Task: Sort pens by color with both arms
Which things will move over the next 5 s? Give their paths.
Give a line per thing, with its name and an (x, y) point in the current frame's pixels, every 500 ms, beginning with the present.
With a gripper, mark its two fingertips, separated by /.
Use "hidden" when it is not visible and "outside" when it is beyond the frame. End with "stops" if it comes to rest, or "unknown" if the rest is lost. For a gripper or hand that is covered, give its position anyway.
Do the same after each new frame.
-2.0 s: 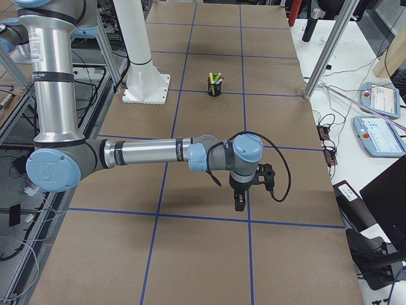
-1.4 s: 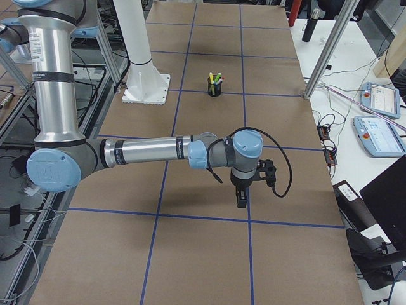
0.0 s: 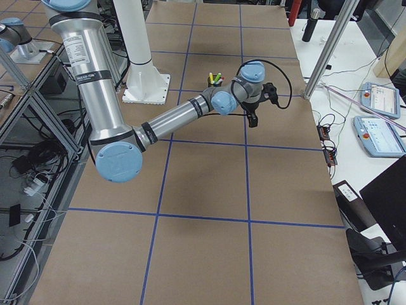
blue pen: (215, 88) (215, 88) (215, 88) (215, 88) (215, 88) (215, 88) (215, 88) (215, 88) (215, 87) (215, 87) (221, 80)
robot's right gripper: (245, 110)/(251, 127) (229, 89)/(230, 104) (217, 83)/(217, 96) (210, 79)/(209, 89) (209, 76)/(209, 85) (211, 77)/(212, 85) (213, 78)/(214, 85) (214, 79)/(215, 87) (214, 80)/(215, 86) (214, 80)/(214, 82) (213, 74)/(214, 76)

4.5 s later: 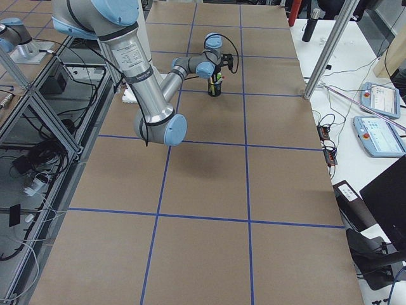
blue pen: (215, 87) (220, 81) (225, 74) (232, 70) (252, 81) (265, 90) (272, 98) (269, 102) (266, 105) stops
robot's left gripper: outside/(243, 1) outside/(244, 1) outside/(244, 1) outside/(244, 1) outside/(244, 1) outside/(243, 1) outside/(244, 3) outside/(246, 3) outside/(247, 3) outside/(251, 2) (252, 6)/(250, 10)
robot's right gripper: (214, 80)/(214, 83) (213, 74)/(214, 77) (216, 65)/(216, 68) (229, 65)/(229, 67) (248, 76)/(248, 79) (265, 85)/(265, 87) (266, 94)/(266, 96) (264, 96)/(264, 98) (264, 90)/(263, 99) (265, 86)/(264, 98) (264, 89)/(263, 102)

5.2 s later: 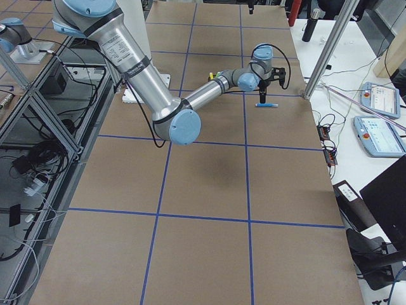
white marker with red cap: hidden hidden (216, 86) (216, 86) (216, 86) (216, 86) (216, 86) (216, 86) (217, 85) (217, 84) (223, 74)
robot's left gripper: (252, 11)/(251, 15) (246, 27)/(246, 34) (238, 43)/(240, 52) (234, 58)/(238, 69) (227, 67)/(231, 79) (224, 74)/(226, 81) (223, 76)/(224, 82) (222, 76)/(224, 82) (222, 78)/(223, 82) (222, 78)/(222, 80) (224, 72)/(224, 74)
robot's right gripper: (263, 90)/(263, 103) (263, 93)/(263, 107) (262, 97)/(262, 111) (261, 100)/(261, 114) (261, 101)/(262, 116) stops

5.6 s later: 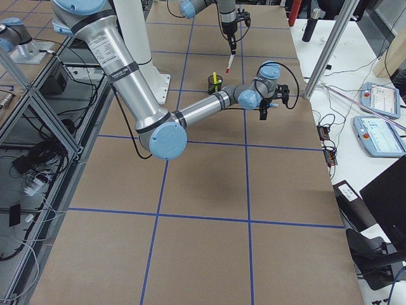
white marker with red cap: (230, 62) (249, 65) (258, 72) (264, 80) (271, 87) (270, 91) (268, 94) stops
robot's left gripper: (233, 53)/(234, 55) (250, 54)/(250, 56) (266, 65)/(267, 66) (276, 75)/(277, 76) (275, 79)/(276, 81) (268, 78)/(270, 84) (260, 72)/(262, 79) (255, 53)/(255, 62) (255, 38)/(251, 46) stops
robot's right gripper: (261, 105)/(262, 119) (261, 104)/(262, 119) (261, 104)/(262, 119) (261, 104)/(262, 119) (261, 104)/(262, 119) (261, 104)/(262, 119) (261, 102)/(262, 117) (255, 91)/(255, 106) (237, 77)/(235, 90) (222, 74)/(220, 85) (215, 77)/(214, 83)

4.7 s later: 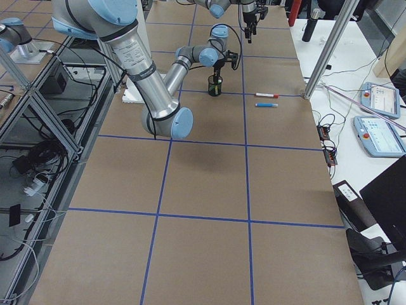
green highlighter: (216, 86) (216, 86) (216, 86) (216, 86) (216, 86) (216, 86) (216, 85) (222, 76) (231, 69) (249, 74) (262, 77)
robot's left gripper: (254, 36)/(250, 44) (254, 36)/(250, 44) (254, 36)/(250, 44) (254, 36)/(250, 44) (254, 36)/(250, 44) (254, 36)/(250, 44) (254, 36)/(250, 44) (254, 36)/(250, 44) (254, 36)/(250, 44) (255, 33)/(250, 41) (259, 24)/(252, 30)
robot's right gripper: (218, 75)/(216, 84) (217, 78)/(216, 84) (220, 79)/(220, 85) (220, 79)/(220, 84) (221, 80)/(221, 85) (221, 80)/(221, 84) (221, 79)/(221, 81) (224, 67)/(224, 70) (237, 62)/(237, 64) (252, 67)/(252, 69) (268, 65)/(268, 67)

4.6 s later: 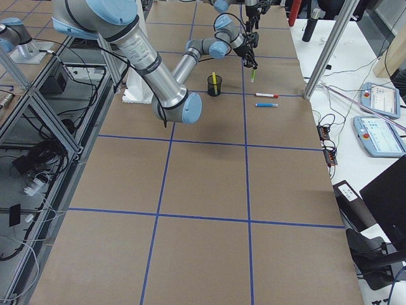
green highlighter: (253, 75) (265, 78) (269, 81) (257, 86) (256, 82) stops
robot's left gripper: (256, 31)/(251, 38) (259, 23)/(252, 30) (259, 22)/(252, 29) (259, 23)/(252, 29) (259, 23)/(252, 29) (258, 23)/(253, 30) (253, 27)/(250, 34) (241, 37)/(240, 43) (229, 48)/(230, 54) (224, 62)/(226, 68) (220, 68)/(221, 73)
robot's right gripper: (256, 67)/(256, 69) (270, 66)/(270, 68) (274, 73)/(273, 75) (267, 73)/(265, 78) (266, 69)/(265, 76) (269, 67)/(267, 77) (267, 69)/(266, 79) (264, 76)/(264, 88) (261, 84)/(261, 97) stops

